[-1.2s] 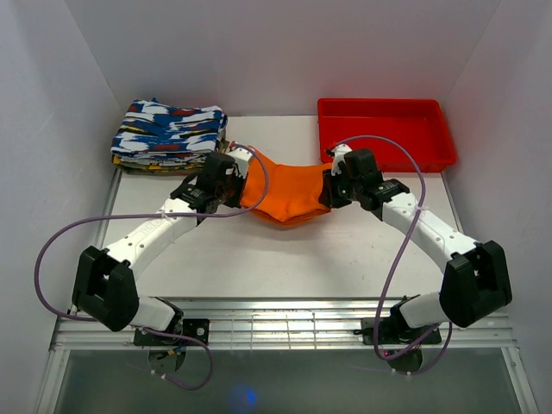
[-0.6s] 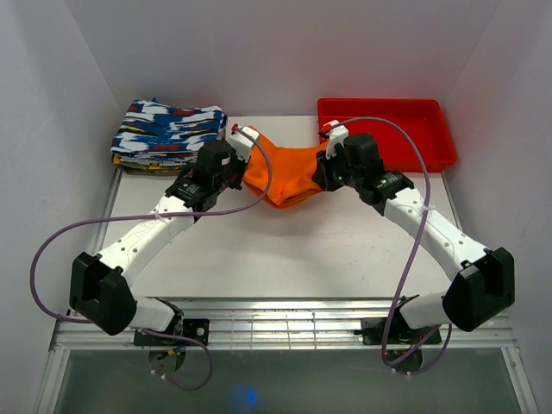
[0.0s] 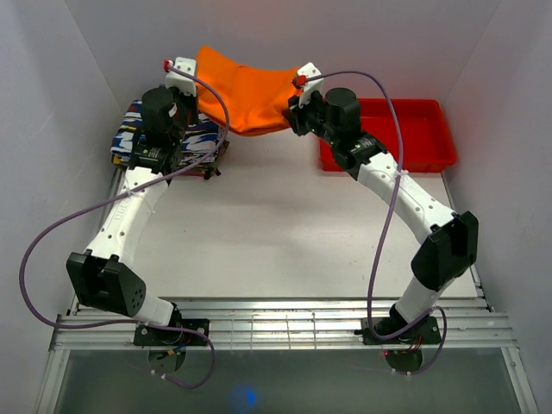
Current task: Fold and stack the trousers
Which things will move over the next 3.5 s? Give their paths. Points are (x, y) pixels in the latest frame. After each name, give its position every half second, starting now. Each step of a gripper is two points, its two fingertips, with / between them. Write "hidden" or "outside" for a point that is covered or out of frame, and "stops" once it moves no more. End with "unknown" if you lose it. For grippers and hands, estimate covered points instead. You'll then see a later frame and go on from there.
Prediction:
orange trousers: (246, 96) (188, 102) (158, 113) (163, 124) (168, 119) (172, 119) (171, 123) (170, 124)
robot's left gripper: (191, 94)/(191, 94) (115, 85)/(115, 85) (112, 141)/(112, 141) (114, 139)/(114, 139) (112, 106)/(112, 106) (124, 139)/(124, 139) (115, 152)/(120, 150) (90, 156)/(114, 148)
robot's right gripper: (285, 111)/(289, 108) (221, 98)/(224, 95) (199, 146)/(201, 143) (197, 144)/(199, 141) (202, 125)/(204, 122) (207, 140)/(209, 137) (215, 129)/(234, 110) (248, 118)/(271, 102)

